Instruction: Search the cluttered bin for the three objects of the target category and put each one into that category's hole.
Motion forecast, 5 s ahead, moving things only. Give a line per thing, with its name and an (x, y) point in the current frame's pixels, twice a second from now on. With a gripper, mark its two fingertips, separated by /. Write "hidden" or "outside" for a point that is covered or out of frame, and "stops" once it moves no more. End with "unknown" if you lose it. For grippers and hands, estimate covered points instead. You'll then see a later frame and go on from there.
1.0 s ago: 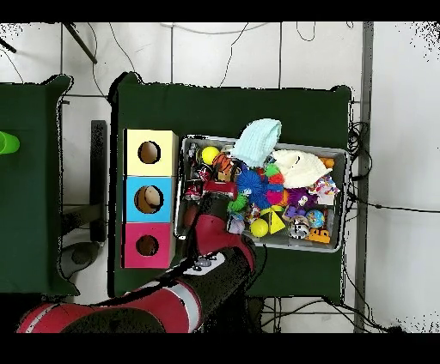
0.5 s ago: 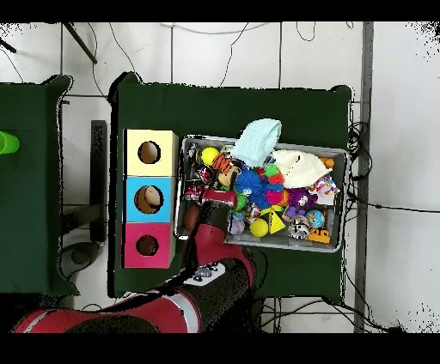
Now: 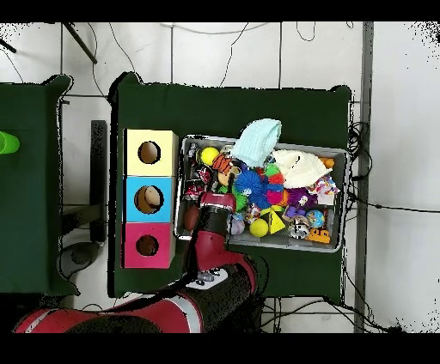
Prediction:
gripper: (221, 173)/(234, 173) (220, 174)/(233, 175) (221, 175)/(233, 176) (229, 178)/(241, 179) (230, 169)/(242, 170) (231, 167)/(243, 169) (226, 168)/(238, 171) (220, 167)/(232, 170) (220, 163)/(232, 166) (220, 161)/(232, 164) (225, 163)/(226, 163)

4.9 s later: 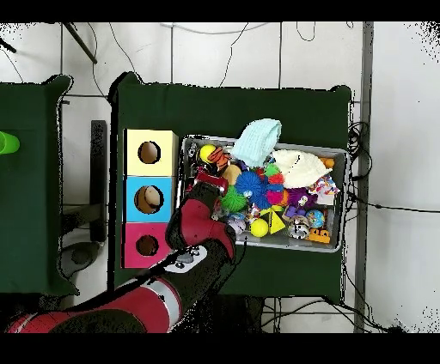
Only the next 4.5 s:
orange striped plush tiger: (219, 159) (219, 159) (216, 152) (213, 138) (209, 129) (180, 132) (182, 151) (189, 173) (187, 196) (180, 209)
gripper: (225, 163)/(226, 163) (226, 163)/(226, 163) (222, 157)/(223, 157) (220, 143)/(221, 143) (223, 134)/(224, 134) (191, 136)/(192, 136) (184, 154)/(185, 155) (202, 178)/(203, 179) (196, 203)/(197, 203) (187, 219)/(187, 220)

